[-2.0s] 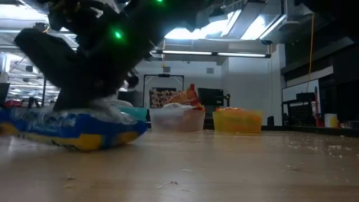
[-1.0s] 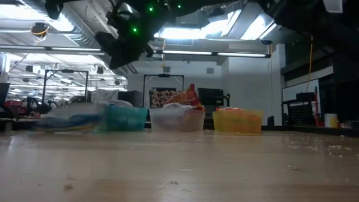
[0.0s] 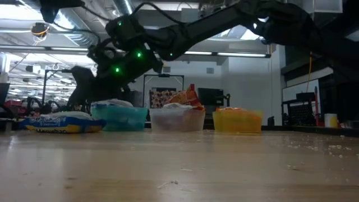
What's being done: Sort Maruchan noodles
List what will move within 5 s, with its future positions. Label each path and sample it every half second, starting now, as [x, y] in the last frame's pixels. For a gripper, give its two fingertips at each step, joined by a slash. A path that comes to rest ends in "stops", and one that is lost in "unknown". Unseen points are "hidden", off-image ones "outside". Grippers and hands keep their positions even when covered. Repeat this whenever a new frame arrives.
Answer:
blue and yellow Maruchan noodle packet: [62, 123] [68, 123] [73, 122] [56, 115] [56, 125] [57, 125] [58, 125] [61, 125] stops
robot's left gripper: [86, 4]/outside [86, 5]/outside [86, 5]/outside [86, 5]/outside [86, 5]/outside [85, 9]/[84, 4] [84, 10]/[84, 4] [84, 11]/[84, 6] stops
robot's right gripper: [68, 100]/[86, 101] [73, 124]/[87, 123] [83, 128]/[83, 127] [65, 96]/[65, 96] [60, 81]/[65, 83] [65, 119]/[88, 117] [65, 110]/[87, 108] [75, 120]/[96, 116] [83, 127]/[92, 126] [82, 122]/[82, 122] [84, 85]/[84, 85]

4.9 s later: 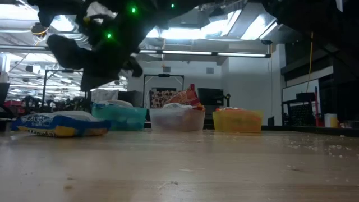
blue and yellow Maruchan noodle packet: [62, 125] [62, 125] [63, 125] [67, 125] [70, 113] [75, 102] [83, 112] [80, 122] stops
robot's right gripper: [83, 90]/[83, 90] [52, 85]/[65, 88] [51, 124]/[76, 123] [68, 129]/[71, 129] [68, 120]/[68, 120] [71, 81]/[71, 81] [104, 66]/[104, 66] [84, 85]/[93, 86] [81, 95]/[97, 98] [82, 109]/[98, 110] [84, 115]/[99, 116]

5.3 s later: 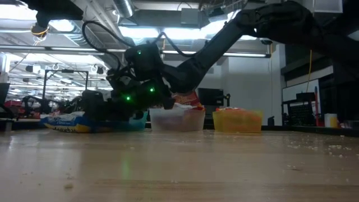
blue and yellow Maruchan noodle packet: [79, 123] [62, 120] [45, 117] [39, 119] [40, 123] [42, 127] [52, 114] [65, 98] [73, 108] [76, 125] [76, 125]
robot's right gripper: [85, 121]/[100, 122] [87, 129]/[87, 129] [58, 113]/[59, 113] [56, 90]/[59, 91] [21, 89]/[56, 96] [25, 132]/[55, 131] [49, 137]/[50, 137] [63, 86]/[63, 86] [103, 68]/[103, 68] [76, 79]/[83, 82] [67, 115]/[92, 118]

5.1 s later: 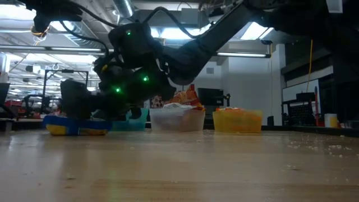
blue and yellow Maruchan noodle packet: [76, 125] [78, 124] [70, 125] [66, 127] [66, 127] [68, 127] [69, 127] [80, 128] [91, 129] [99, 128] [101, 124]
robot's left gripper: [83, 19]/[84, 14] [82, 21]/[83, 17] [82, 21]/[83, 17] [80, 28]/[81, 24] [77, 54]/[76, 50] [62, 103]/[63, 101] [57, 119]/[59, 117] [70, 127]/[72, 125] [85, 128]/[87, 125] [94, 123]/[97, 119] [98, 118]/[101, 114]
robot's right gripper: [69, 118]/[93, 121] [85, 130]/[87, 130] [76, 121]/[76, 121] [83, 109]/[83, 109] [85, 89]/[93, 90] [57, 75]/[90, 82] [64, 86]/[96, 92] [76, 107]/[105, 109] [88, 123]/[114, 124] [105, 125]/[106, 125] [105, 123]/[106, 123]

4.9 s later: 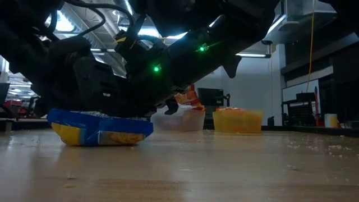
blue and yellow Maruchan noodle packet: [100, 128] [104, 107] [108, 85] [113, 77] [119, 90] [123, 100] stops
robot's left gripper: [97, 119]/[100, 115] [107, 91]/[110, 85] [104, 39]/[105, 33] [97, 19]/[99, 14] [97, 22]/[98, 17] [96, 23]/[98, 17] [96, 23]/[98, 18] outside outside [84, 20]/[82, 13] [85, 42]/[82, 36]
robot's right gripper: [106, 124]/[106, 124] [111, 117]/[111, 117] [107, 79]/[107, 79] [118, 76]/[118, 76] [121, 85]/[121, 85] [120, 94]/[121, 94] [118, 81]/[125, 83] [155, 5]/[157, 12] outside [251, 38]/[251, 49] [263, 59]/[263, 68]

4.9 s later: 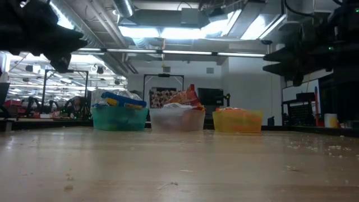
robot's right gripper: [263, 58]/[263, 67] [262, 57]/[263, 66] [265, 73]/[265, 81] [269, 86]/[270, 93] stops

